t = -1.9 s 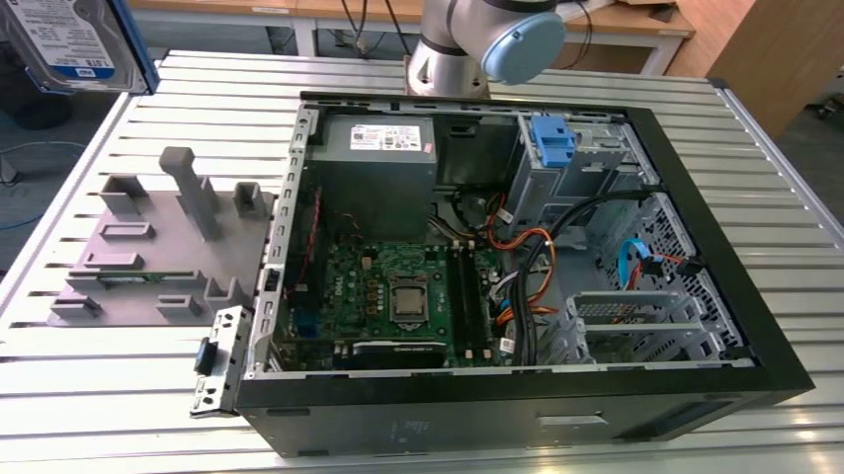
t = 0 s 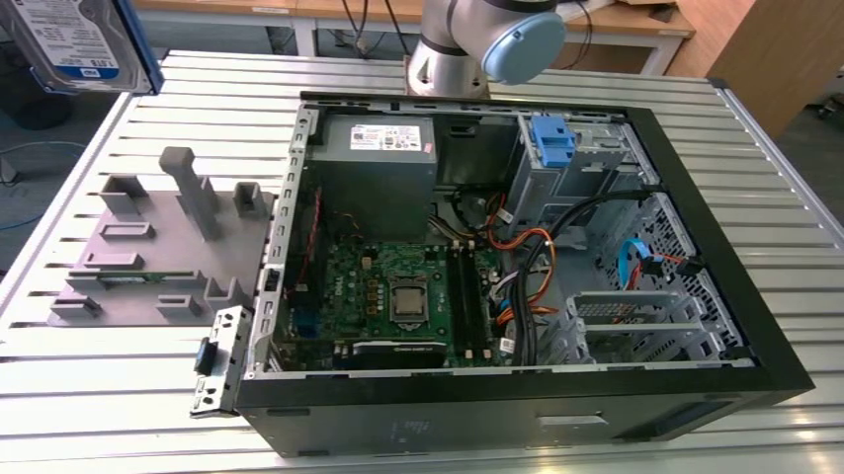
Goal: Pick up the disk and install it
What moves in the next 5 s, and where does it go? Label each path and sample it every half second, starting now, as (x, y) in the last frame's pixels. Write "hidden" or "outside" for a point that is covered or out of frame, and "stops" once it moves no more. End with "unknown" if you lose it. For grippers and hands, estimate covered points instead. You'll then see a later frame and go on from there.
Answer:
hard disk in blue caddy: (76, 37) (78, 37) (79, 37) (80, 37) (82, 37) (83, 37) (85, 37) (87, 37) (90, 37) stops

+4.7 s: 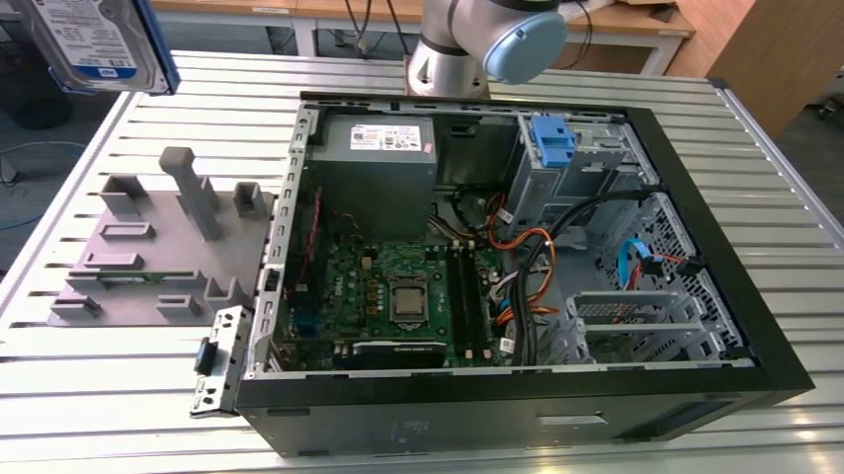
hard disk in blue caddy: (94, 37) (95, 37) (96, 37) (97, 37) (99, 37) (102, 37) (107, 37) (112, 37) (120, 37) (128, 38) (137, 38)

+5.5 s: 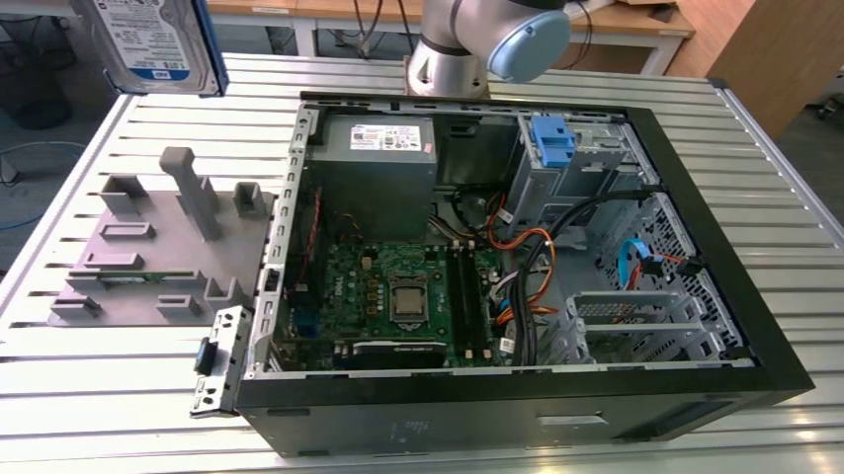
hard disk in blue caddy: (146, 38) (156, 38) (166, 38) (174, 38) (184, 38) (194, 39) (204, 39) (214, 39) (226, 39) (240, 39) (254, 39)

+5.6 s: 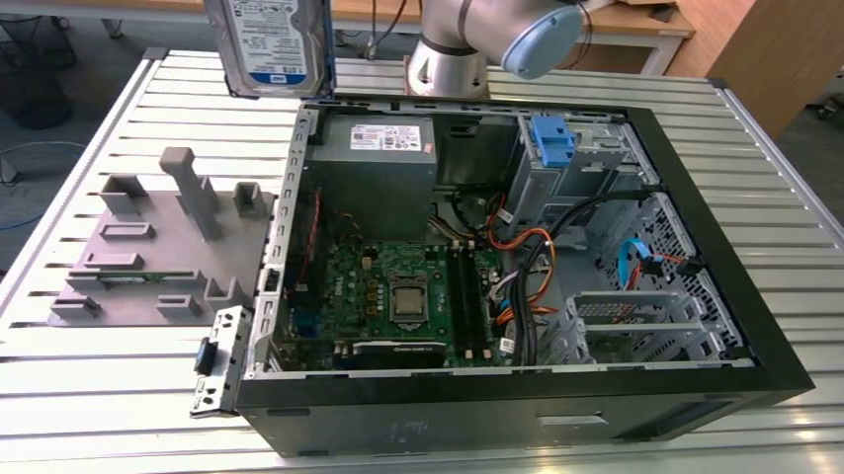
hard disk in blue caddy: (270, 39) (287, 40) (303, 41) (319, 41) (335, 41) (350, 42) (367, 42) (381, 42) (393, 43) (406, 43) (419, 43)

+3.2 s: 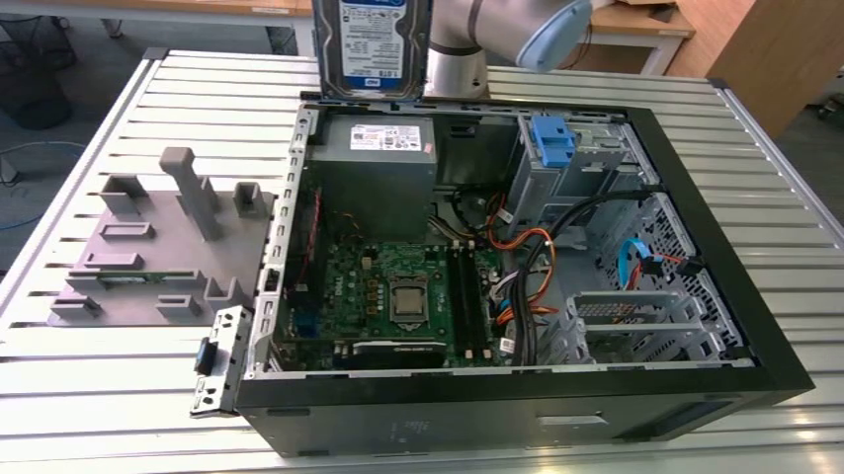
hard disk in blue caddy: (373, 42) (386, 42) (398, 43) (411, 43) (424, 43) (435, 43) (447, 44) (457, 44) (467, 45) (475, 45) (477, 46)

